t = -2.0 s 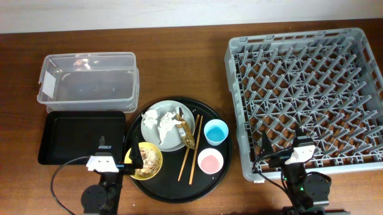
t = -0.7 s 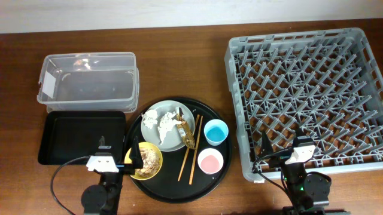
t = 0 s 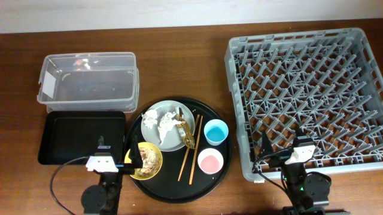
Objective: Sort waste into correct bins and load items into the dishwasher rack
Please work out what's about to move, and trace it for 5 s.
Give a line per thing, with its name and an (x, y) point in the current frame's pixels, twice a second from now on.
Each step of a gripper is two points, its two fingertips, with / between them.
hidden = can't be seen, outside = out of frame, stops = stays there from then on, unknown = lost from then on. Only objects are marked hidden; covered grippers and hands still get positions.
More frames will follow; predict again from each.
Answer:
small crumpled white napkin: (150, 119) (150, 119) (150, 119) hidden hidden (119, 99) stops
large crumpled white napkin: (168, 125) (168, 125) (168, 125) (168, 125) (168, 125) (168, 125) (168, 125) hidden (104, 93) stops
robot's left gripper: (103, 137)/(135, 137) (103, 143)/(134, 141) (108, 133)/(140, 131) (142, 116)/(161, 116) (150, 122)/(150, 122) (104, 80)/(123, 78) (160, 127)/(175, 130) (131, 86)/(133, 86) (154, 101)/(173, 102) (180, 126)/(182, 126) (172, 118)/(181, 116)
robot's right gripper: (264, 131)/(295, 127) (264, 135)/(294, 131) (268, 135)/(300, 133) stops

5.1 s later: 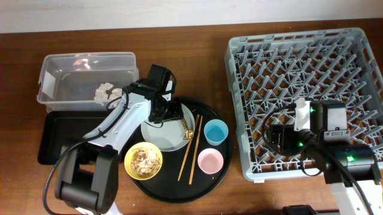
gold wrapper: (184, 124) (186, 124) (181, 127) (163, 115) (141, 100) (119, 84) (115, 81) stops
yellow bowl: (144, 161) (144, 161) (144, 161) (144, 161) (144, 161) (144, 161) (142, 156) (140, 147) (123, 129) (108, 121) (100, 117)
food scraps: (145, 162) (145, 162) (145, 162) (145, 162) (145, 162) (145, 162) (144, 157) (142, 149) (121, 132) (106, 134) (99, 140)
robot's left gripper: (170, 118)/(183, 115) (178, 120)/(191, 118) (184, 125)/(184, 125) (114, 79)/(115, 79) (119, 108)/(135, 101) (152, 161)/(168, 160) (160, 157)/(168, 156) (159, 156)/(159, 156) (129, 117)/(129, 117) (110, 115)/(110, 115) (91, 111)/(91, 111)

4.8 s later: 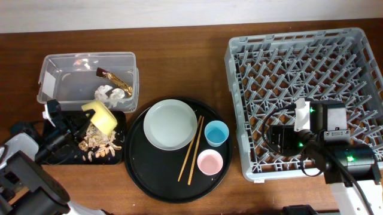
yellow bowl: (101, 117) (99, 118) (117, 115) (151, 118) (172, 121) stops
pink cup: (210, 162) (210, 162) (210, 162) (210, 162) (209, 161) (198, 139) (197, 116) (216, 107) (218, 110) (233, 108) (295, 111)
robot's left gripper: (95, 111)/(95, 111) (91, 111)/(91, 111) (109, 107)/(109, 107) (180, 118)/(180, 118) (182, 130)/(196, 136) (198, 163)/(198, 163) (185, 92)/(185, 92) (215, 111)/(215, 111) (217, 113)/(217, 113) (175, 112)/(182, 111) (121, 119)/(134, 115)
robot's right gripper: (268, 133)/(300, 133) (268, 133)/(300, 133) (268, 134)/(300, 133) (268, 134)/(300, 133) (268, 134)/(300, 133) (268, 135)/(300, 134) (247, 120)/(273, 120) (222, 119)/(226, 109) (217, 119)/(218, 109) (223, 116)/(230, 112) (299, 116)/(315, 120)

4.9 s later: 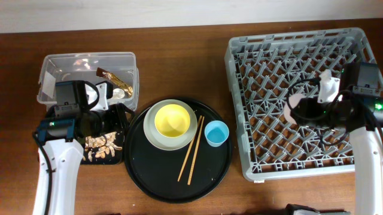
pink cup: (296, 109) (292, 118) (288, 125) stops
blue cup: (217, 133) (217, 133) (217, 133) (214, 135) (207, 122) (210, 105) (211, 106) (238, 95) (285, 87) (287, 92) (283, 96)
robot's left gripper: (122, 119)/(134, 115) (121, 119)/(133, 115) (168, 114)/(182, 117) (203, 131)/(207, 132) (182, 103)/(182, 103) (201, 101)/(201, 101) (204, 105)/(204, 105) (182, 110)/(189, 108) (138, 109)/(151, 107) (136, 113)/(149, 111) (102, 133)/(123, 125)
robot's right gripper: (293, 114)/(309, 117) (285, 116)/(311, 123) (267, 111)/(292, 113) (267, 112)/(292, 114) (268, 112)/(294, 115) (226, 114)/(230, 105) (212, 119)/(213, 109) (228, 114)/(239, 108) (294, 86)/(311, 89) (277, 87)/(304, 93) (203, 104)/(227, 96)

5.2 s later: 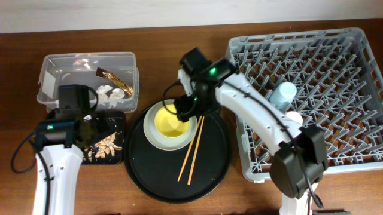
yellow bowl: (172, 121) (172, 121) (171, 125) (259, 43) (309, 51) (284, 60) (276, 66) stops
wooden chopstick: (196, 150) (196, 150) (196, 150) (196, 150) (196, 150) (196, 150) (196, 150) (196, 150) (196, 150) (200, 151) (226, 140)
robot's left gripper: (87, 139)/(109, 127) (80, 144)/(103, 129) stops
robot's right gripper: (179, 118)/(199, 110) (184, 126)/(190, 125) (188, 125)/(188, 125) (292, 39)/(292, 39) (315, 52)/(315, 52) (284, 69)/(292, 68) (214, 121)/(236, 116) (195, 154)/(213, 152) (200, 149)/(217, 149) (196, 154)/(210, 153) (220, 132)/(220, 132)

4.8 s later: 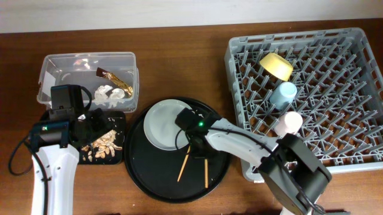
wooden chopstick: (206, 153) (256, 121) (253, 128) stops
wooden chopstick: (190, 149) (190, 149) (190, 149) (194, 151) (205, 154) (232, 137) (251, 127) stops
pale grey plate: (171, 125) (171, 125) (171, 125) (171, 125) (171, 125) (171, 125) (171, 125) (171, 125) (181, 135) (267, 66) (246, 91)
robot's right gripper: (207, 154)/(207, 154) (254, 120)/(257, 119) (194, 127)/(221, 122) (185, 152)/(205, 149) (206, 154)/(206, 154) (257, 121)/(258, 121) (231, 112)/(247, 108) (190, 132)/(203, 129) (207, 134)/(207, 134) (299, 81)/(299, 81) (265, 96)/(265, 96)

